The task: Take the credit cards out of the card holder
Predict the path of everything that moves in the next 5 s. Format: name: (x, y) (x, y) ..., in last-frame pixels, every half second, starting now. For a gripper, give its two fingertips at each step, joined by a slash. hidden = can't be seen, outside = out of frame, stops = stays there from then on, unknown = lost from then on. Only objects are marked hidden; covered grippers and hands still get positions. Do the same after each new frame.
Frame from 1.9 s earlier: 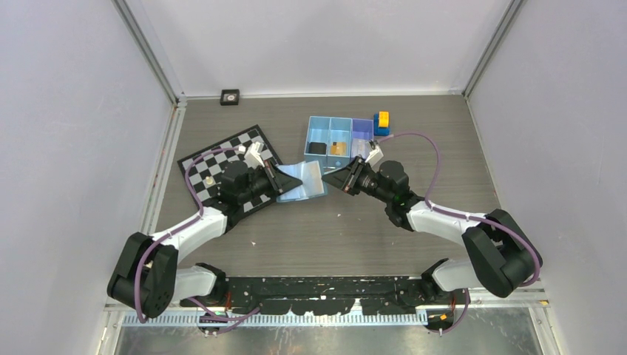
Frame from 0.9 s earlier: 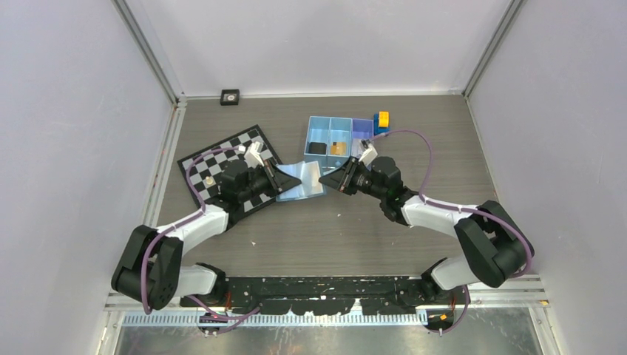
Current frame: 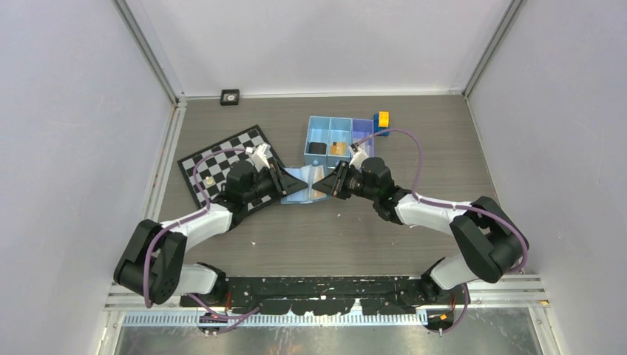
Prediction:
robot's left gripper: (303, 186)/(307, 184) (293, 184)/(310, 180) (296, 188)/(314, 185) (277, 193)/(293, 185) (291, 190)/(306, 182) (302, 187)/(311, 181) (305, 184)/(306, 184) stops
robot's right gripper: (313, 186)/(316, 187) (319, 186)/(322, 187) (320, 188)/(322, 189) (324, 184)/(327, 185) (322, 184)/(325, 185) (320, 186)/(322, 186) (317, 185)/(323, 186) (324, 181)/(327, 182) (318, 181)/(320, 182) stops

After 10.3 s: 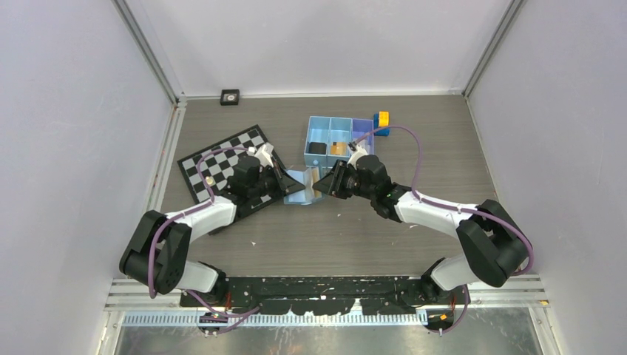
light blue card holder: (304, 186) (309, 188) (312, 187) (312, 184) (314, 183) stops
robot's right gripper: (314, 186)/(320, 187) (307, 190)/(319, 193) (311, 190)/(317, 191) (318, 186)/(321, 186) (323, 183)/(325, 183) (326, 184)/(328, 184) (325, 185)/(327, 185) (323, 185)/(325, 185) (323, 184)/(325, 184) (325, 182)/(330, 184) (337, 172)/(350, 175)

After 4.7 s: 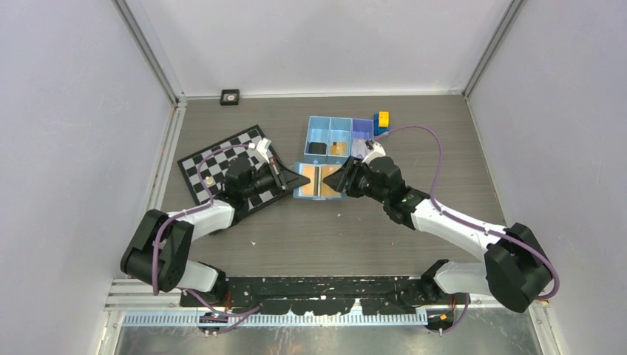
robot's right gripper: (325, 179)/(336, 182) (341, 169)/(352, 171) (324, 181)/(330, 181) (328, 175)/(331, 176) (327, 174)/(330, 176) (323, 173)/(325, 175) stops

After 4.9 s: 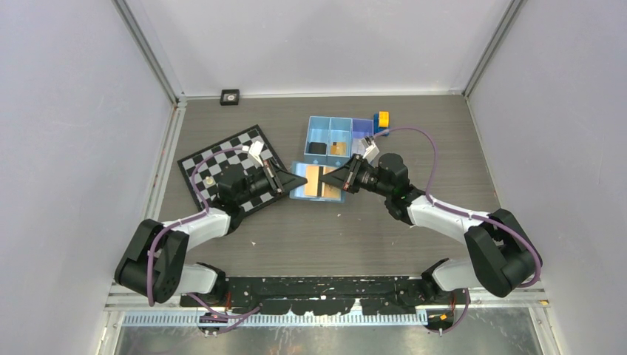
light blue card holder: (317, 182) (315, 182) (310, 182) (303, 186) (297, 187) (296, 183) stops
orange credit card with black stripe: (313, 180) (315, 180) (318, 182) (327, 179) (335, 163) (336, 140) (336, 143) (338, 145) stops
robot's left gripper: (306, 180)/(306, 179) (303, 179)/(304, 178) (302, 179)/(302, 179) (292, 184)/(293, 183) (289, 186)/(290, 185) (288, 179)/(289, 178) stops
robot's right gripper: (322, 178)/(323, 178) (324, 177)/(324, 177) (326, 179)/(326, 179) (334, 179)/(334, 180) (349, 160)/(349, 160) (342, 138)/(342, 138) (352, 138)/(352, 138) (346, 136)/(347, 136) (341, 141)/(345, 142) (335, 140)/(353, 148) (322, 157)/(344, 158)

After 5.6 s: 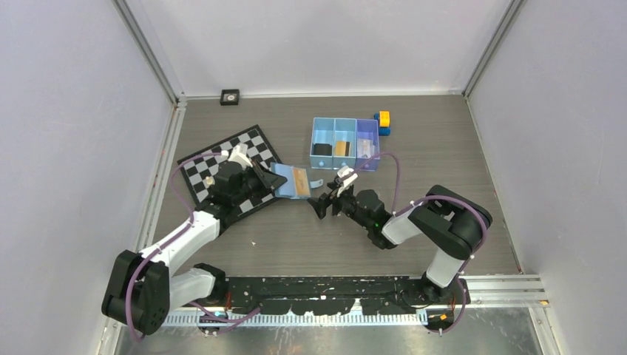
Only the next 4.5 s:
light blue card holder: (291, 181) (289, 180) (287, 179) (288, 181) (290, 183) (295, 185) (302, 187) (307, 185) (309, 182) (311, 179)
robot's left gripper: (284, 179)/(285, 178) (283, 179)/(284, 178) (282, 177)/(283, 176) (282, 178)/(283, 177) (283, 182)/(285, 181) (286, 183)/(287, 182) (293, 186)/(294, 185) (300, 181)/(301, 180) stops
robot's right gripper: (308, 198)/(327, 183) (291, 212)/(303, 192) (286, 207)/(298, 186) (300, 204)/(317, 186) (309, 187)/(332, 180) (327, 171)/(350, 171) (329, 175)/(352, 176) (332, 176)/(353, 178) (330, 174)/(347, 175) (326, 174)/(337, 172)

